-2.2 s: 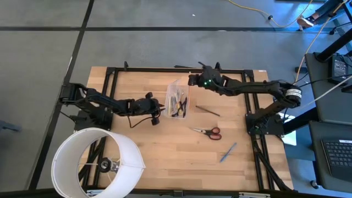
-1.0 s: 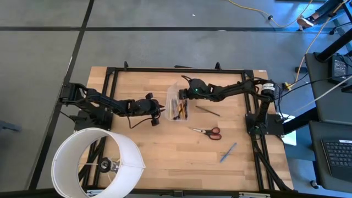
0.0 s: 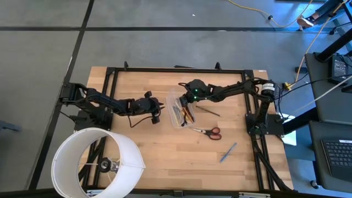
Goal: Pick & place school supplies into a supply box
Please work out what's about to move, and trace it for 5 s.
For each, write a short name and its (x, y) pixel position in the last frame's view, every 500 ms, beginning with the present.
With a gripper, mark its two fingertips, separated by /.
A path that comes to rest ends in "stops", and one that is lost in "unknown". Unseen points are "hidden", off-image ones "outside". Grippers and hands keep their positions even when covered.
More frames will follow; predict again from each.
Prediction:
yellow pencil: (186, 113) (186, 113) (182, 114) stops
robot's left gripper: (164, 105)/(165, 107) (164, 104)/(164, 107) (164, 104)/(164, 107) (163, 105)/(163, 107) (163, 105)/(163, 107) (163, 105)/(163, 107) (163, 105)/(163, 107) (163, 105)/(163, 107) (165, 108)/(165, 110) (171, 103)/(171, 103) (171, 99)/(171, 99)
robot's right gripper: (178, 99)/(178, 99) (177, 101)/(178, 100) (176, 103)/(177, 102) (183, 96)/(184, 95) (205, 108)/(206, 105) (212, 132)/(212, 128) (215, 133)/(215, 129) (215, 134)/(215, 129) stops

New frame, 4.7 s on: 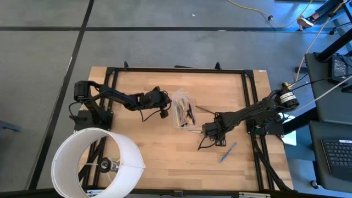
red and black scissors: (208, 132) (208, 132) (209, 132) (209, 132) (208, 132) (208, 132) (210, 132) (212, 132) (214, 132) hidden (210, 114)
robot's right gripper: (217, 135)/(217, 128) (214, 136)/(214, 129) (216, 136)/(217, 130) (216, 136)/(217, 131) (214, 136)/(214, 132) (215, 136)/(215, 132) (215, 135)/(215, 133) (218, 135)/(218, 132) (223, 142)/(224, 139) (225, 138)/(226, 135) (215, 124)/(217, 122)

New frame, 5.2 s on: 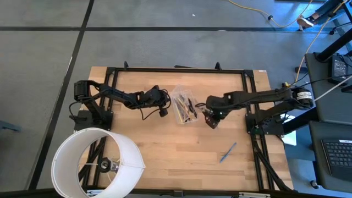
red and black scissors: (210, 114) (196, 111) (188, 110) (185, 110) (186, 110) (186, 110) (186, 109) (187, 108) (188, 106) stops
dark gray pencil: (208, 111) (208, 111) (208, 111) (208, 111) (208, 111) (208, 111) (217, 112) (227, 113) (235, 114) stops
robot's right gripper: (211, 121)/(212, 119) (203, 116)/(205, 114) (194, 113)/(195, 111) (193, 111)/(194, 108) (192, 117)/(194, 115) (186, 115)/(188, 114) (186, 112)/(188, 111) (189, 108)/(191, 106) (189, 108)/(192, 106) (190, 109)/(194, 106) (199, 101)/(203, 97)

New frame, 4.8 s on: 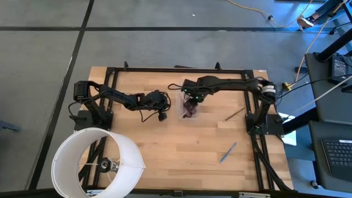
blue pen: (228, 152) (228, 152) (228, 152) hidden hidden hidden hidden hidden hidden hidden (209, 121)
robot's right gripper: (192, 104)/(196, 100) (217, 102)/(220, 98) (221, 115)/(224, 110) (222, 132)/(222, 126) (225, 152)/(223, 147) (226, 158)/(223, 153) (225, 157)/(223, 153) (225, 155)/(223, 153) (222, 153)/(222, 152) (215, 143)/(215, 142) (204, 119)/(204, 118)

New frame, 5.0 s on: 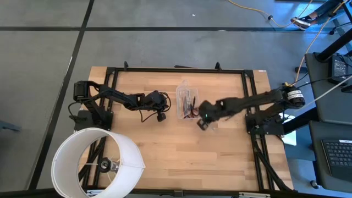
blue pen: (209, 121) (197, 106) (193, 103) stops
robot's right gripper: (204, 119)/(204, 118) (194, 104)/(195, 103) (192, 96)/(193, 96) (191, 98)/(192, 98) (190, 100)/(191, 100) (199, 103)/(201, 100) (215, 121)/(216, 115) (227, 123)/(226, 116) (229, 121)/(228, 115) (229, 120)/(227, 116) (227, 120)/(226, 118)

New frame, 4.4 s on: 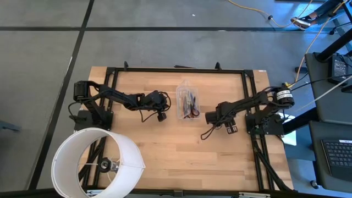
dark gray pencil: hidden hidden hidden (216, 129) (209, 131) (202, 133) (199, 134) stops
robot's right gripper: (229, 121)/(228, 116) (227, 120)/(226, 118) (225, 122)/(225, 122) (203, 132)/(203, 131) (191, 135)/(191, 135) (190, 136)/(190, 134) (189, 137)/(188, 133) (199, 136)/(199, 132) (208, 137)/(207, 133) (209, 134)/(209, 130) (208, 132)/(208, 128)

